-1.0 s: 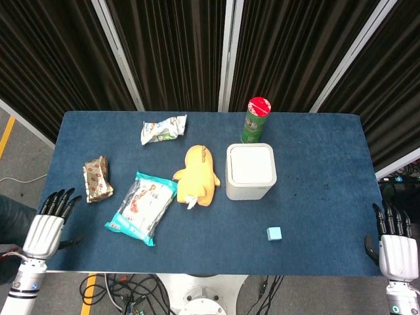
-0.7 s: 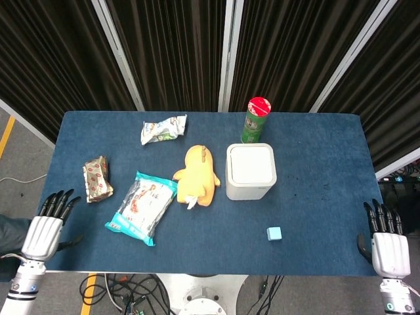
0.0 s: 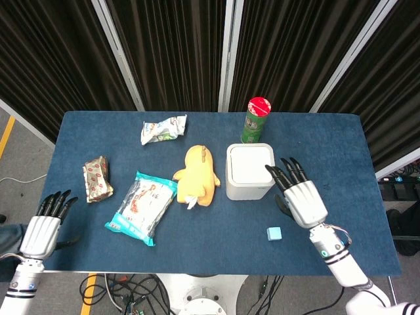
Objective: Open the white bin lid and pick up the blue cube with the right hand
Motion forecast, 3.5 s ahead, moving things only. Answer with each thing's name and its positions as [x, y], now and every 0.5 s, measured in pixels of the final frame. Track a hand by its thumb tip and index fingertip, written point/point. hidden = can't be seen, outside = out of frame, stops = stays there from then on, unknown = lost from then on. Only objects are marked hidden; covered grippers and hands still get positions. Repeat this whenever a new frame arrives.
white bin lid: [251, 164] [251, 164] [251, 163] [250, 147] [252, 142] stops
light blue cube: [274, 234] [274, 234] [274, 234] [274, 234] [274, 234] [274, 234] [276, 230] [278, 225]
right robot hand: [276, 195]/[266, 165] [250, 193]/[236, 165] [254, 194]/[241, 166] [263, 198]/[253, 169] [284, 235]/[272, 205] [282, 242]/[269, 214] [279, 239]/[268, 219] [281, 234]/[272, 217]

